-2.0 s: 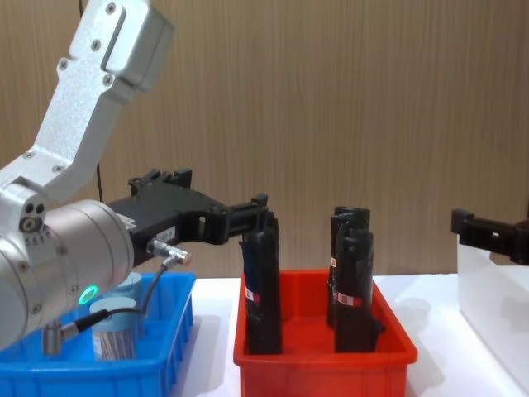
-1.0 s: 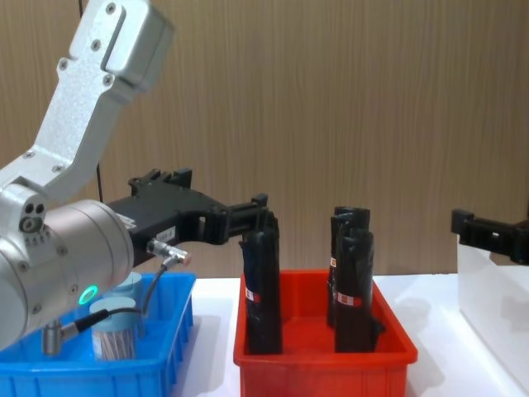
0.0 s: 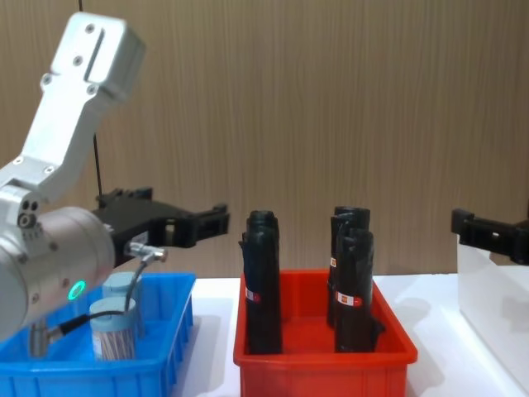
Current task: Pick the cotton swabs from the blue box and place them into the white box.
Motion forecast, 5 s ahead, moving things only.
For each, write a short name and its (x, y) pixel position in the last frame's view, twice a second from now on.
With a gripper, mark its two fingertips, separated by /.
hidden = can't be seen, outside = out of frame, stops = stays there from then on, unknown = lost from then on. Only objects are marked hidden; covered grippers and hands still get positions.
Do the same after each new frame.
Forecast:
clear swab jar with blue lid: (114, 335) (114, 335) (114, 335) (114, 335) (114, 335) (116, 335) (117, 334) (121, 323) (140, 265) (194, 215) (272, 171)
left gripper: (222, 219)/(146, 198) (178, 239)/(102, 227) (143, 262)/(70, 261) (131, 285)/(64, 285) (135, 299)/(73, 295) (140, 305)/(90, 302) (145, 312)/(108, 308) (147, 304)/(117, 299) (167, 245)/(135, 240) (220, 191)/(190, 188) (296, 140)/(269, 141)

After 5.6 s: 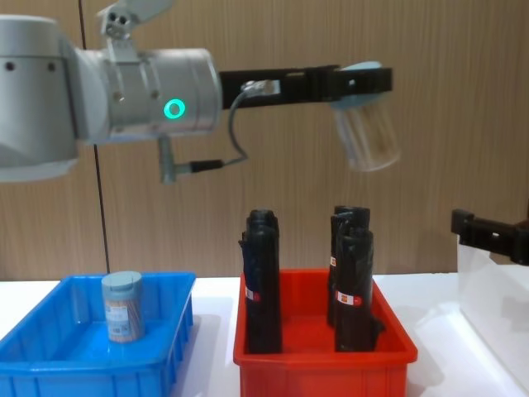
clear swab jar with blue lid: (365, 117) (407, 107) (420, 103) (425, 101) (426, 101) stops
left gripper: (388, 79)/(365, 84) (431, 65)/(407, 70) (445, 60)/(419, 66) (449, 58)/(424, 64) stops
right gripper: (457, 222)/(527, 208) (457, 222)/(527, 208) (457, 222)/(527, 207) (453, 215)/(526, 196) (445, 199)/(517, 174) (434, 184)/(503, 157) (428, 170)/(495, 145) (420, 160)/(486, 136) (412, 160)/(476, 135) (407, 160)/(466, 135) (407, 153)/(456, 132)

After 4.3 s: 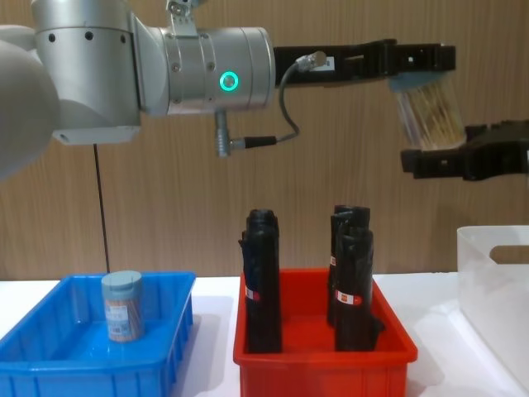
clear swab jar with blue lid: (427, 101) (427, 99) (428, 96) (429, 93) (431, 93) (445, 113) (493, 144) (527, 191) hidden hidden hidden
left gripper: (451, 58)/(426, 64) (452, 58)/(426, 64) (452, 58)/(426, 64) (456, 57)/(418, 64) (459, 56)/(411, 65) stops
right gripper: (407, 162)/(470, 136) (407, 156)/(460, 133) (407, 149)/(450, 131) (408, 144)/(444, 127) (410, 143)/(446, 127) (423, 161)/(460, 146) (470, 188)/(508, 175) outside outside outside outside

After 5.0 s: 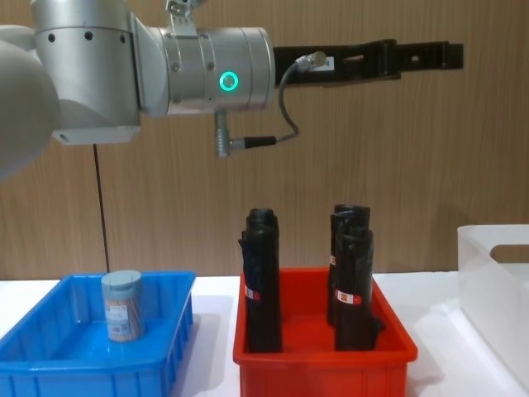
left gripper: (459, 56)/(410, 65) (459, 56)/(410, 65) (459, 56)/(410, 65) (459, 56)/(410, 65) (459, 56)/(410, 65) (441, 74)/(390, 79) (397, 120)/(339, 115) (355, 160)/(291, 146) (322, 177)/(253, 159) (288, 195)/(215, 171) (261, 209)/(184, 181)
right gripper: outside outside outside outside outside outside outside (499, 236)/(527, 226) (484, 231)/(527, 220) (469, 226)/(527, 213) (456, 222)/(527, 208)

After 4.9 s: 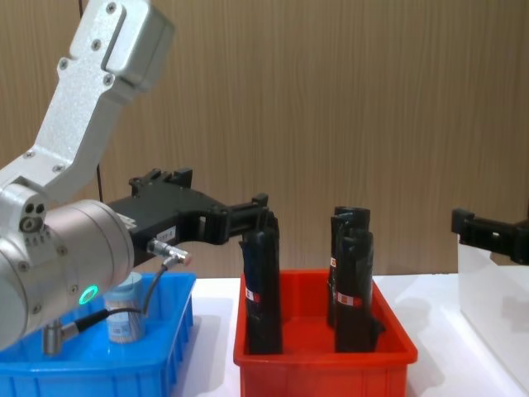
right gripper: (457, 222)/(527, 208) (453, 222)/(527, 208) (430, 223)/(500, 207) (401, 229)/(463, 213) (376, 233)/(430, 217) (357, 234)/(407, 222) (345, 241)/(390, 231) (340, 246)/(383, 237) (339, 246)/(381, 237) (338, 248)/(380, 240) (336, 255)/(364, 247)

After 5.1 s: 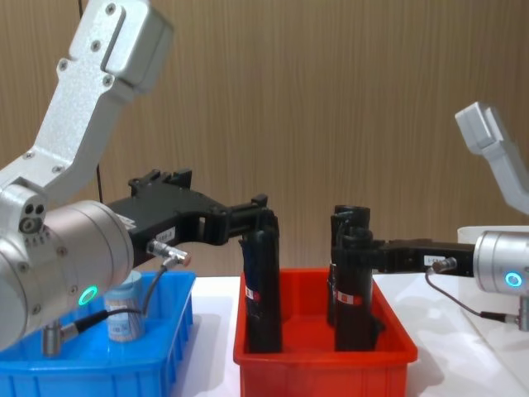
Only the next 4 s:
black garbage bag roll: (355, 301) (356, 292) (360, 264) (385, 201) (443, 150) (503, 132) hidden hidden hidden
right gripper: (336, 256)/(360, 249) (339, 250)/(362, 243) (347, 221)/(370, 215) (374, 157)/(397, 153) (433, 107)/(458, 104) (491, 91)/(517, 88) outside outside outside

